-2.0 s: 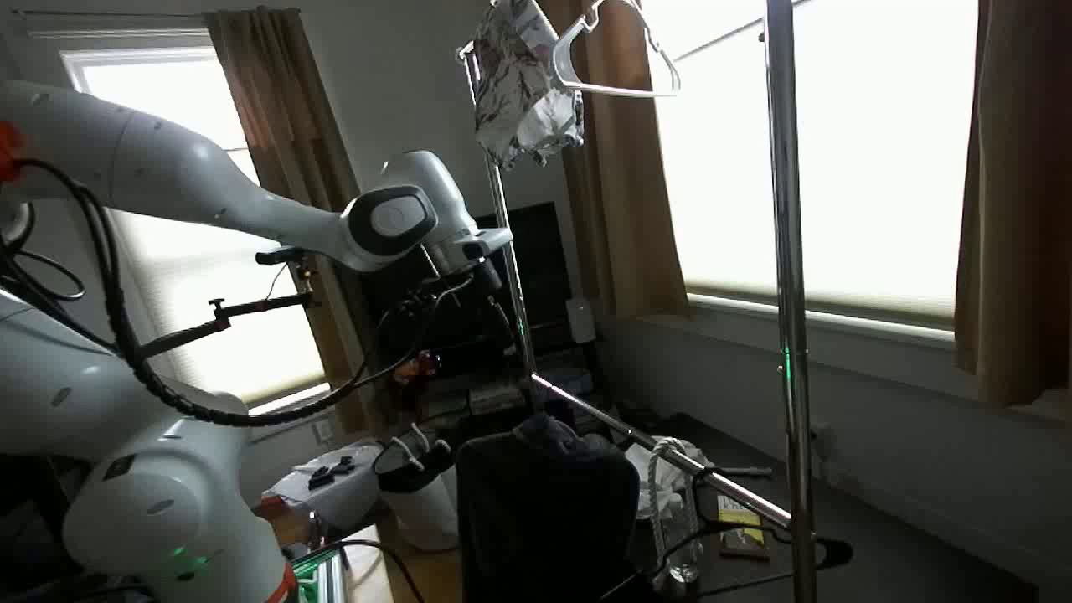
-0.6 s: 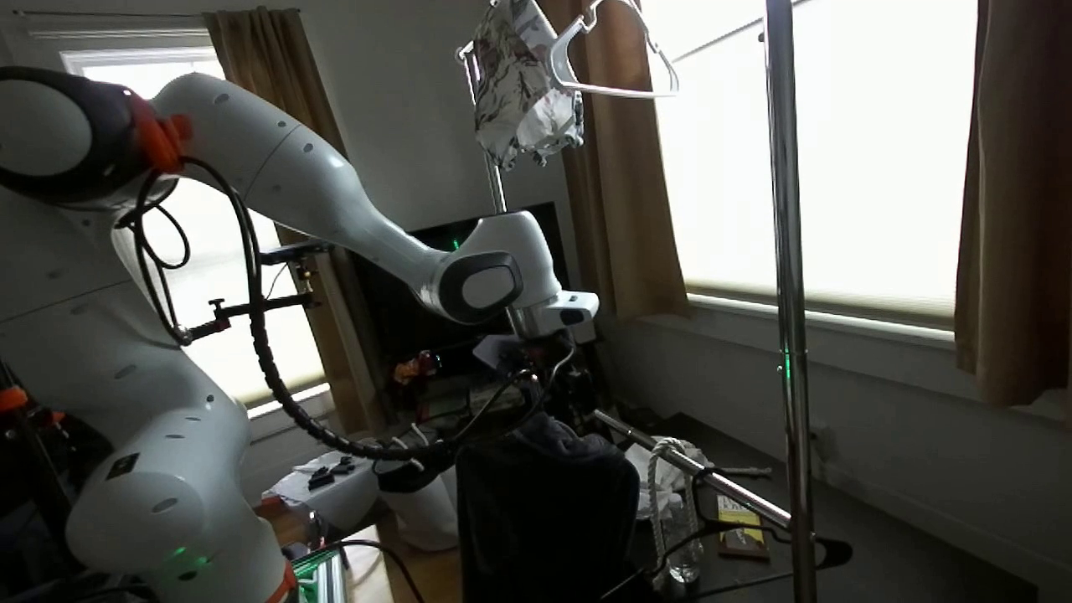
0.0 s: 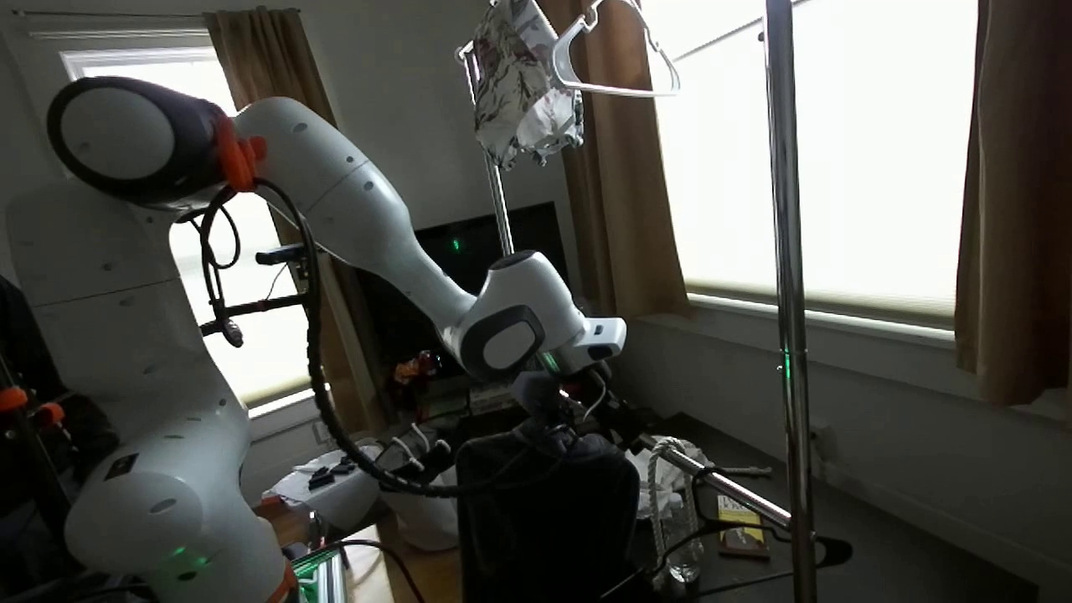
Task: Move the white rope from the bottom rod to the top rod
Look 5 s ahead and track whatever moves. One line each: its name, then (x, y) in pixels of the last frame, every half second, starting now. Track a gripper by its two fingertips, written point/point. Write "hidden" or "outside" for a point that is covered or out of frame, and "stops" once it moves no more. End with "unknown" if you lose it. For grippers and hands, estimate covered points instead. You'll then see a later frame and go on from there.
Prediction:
white rope: (673, 489) (673, 489) (673, 489) (668, 474) (664, 460) (671, 470) (660, 502) (655, 504) hidden (638, 595) (663, 586)
gripper: (639, 450)/(610, 429) (659, 458)/(646, 448) (671, 457)/(656, 446) (664, 449)/(660, 446) (655, 429)/(651, 427) (655, 425)/(652, 421) (639, 501)/(639, 495) (618, 518)/(619, 512) outside outside/(606, 600) (648, 560)/(647, 555)

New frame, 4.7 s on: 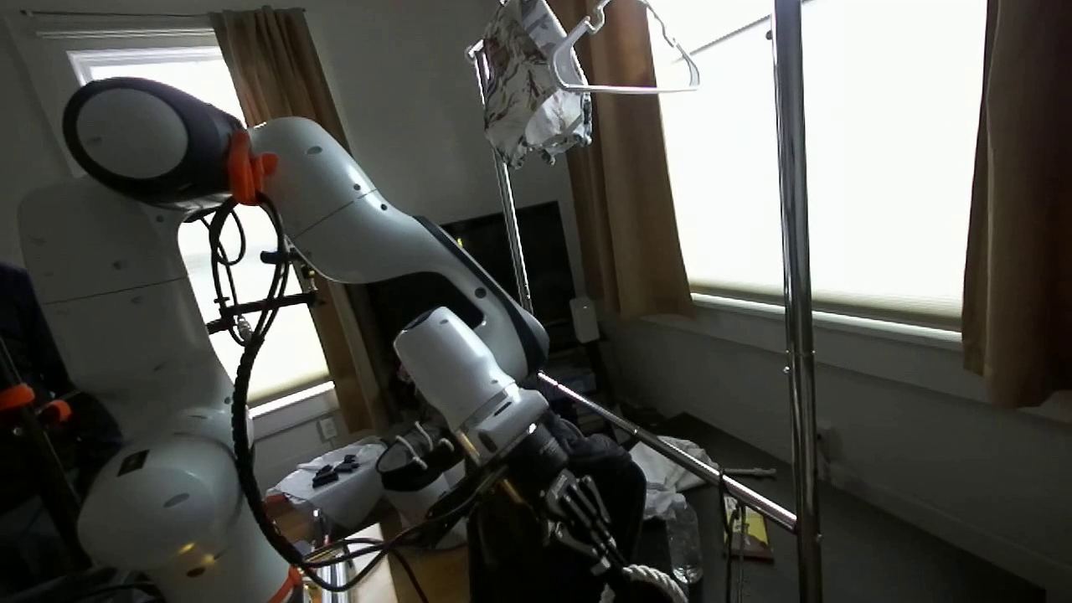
white rope: (645, 591) (679, 582) (685, 569) (699, 548) (730, 500) (800, 336) (930, 189) (1010, 126) hidden hidden hidden
gripper: (622, 586)/(623, 579) (658, 568)/(656, 564) (667, 534)/(663, 535) (674, 512)/(669, 513) (686, 421)/(679, 426) (701, 70)/(694, 94) outside outside outside outside outside

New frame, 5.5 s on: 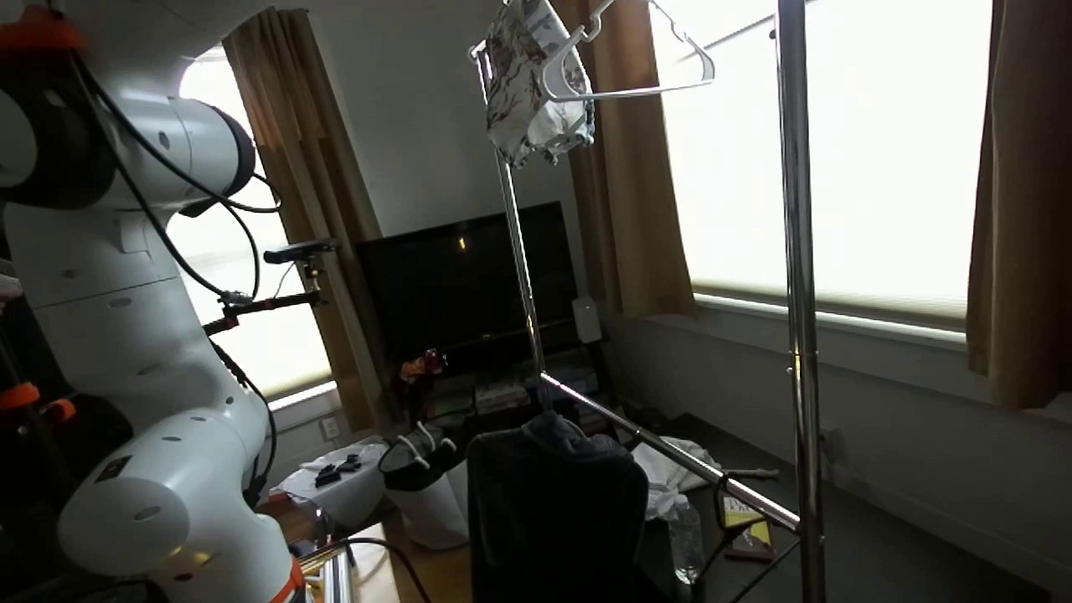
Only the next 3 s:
white rope: hidden hidden hidden (836, 13) (802, 17) (759, 22) (734, 25)

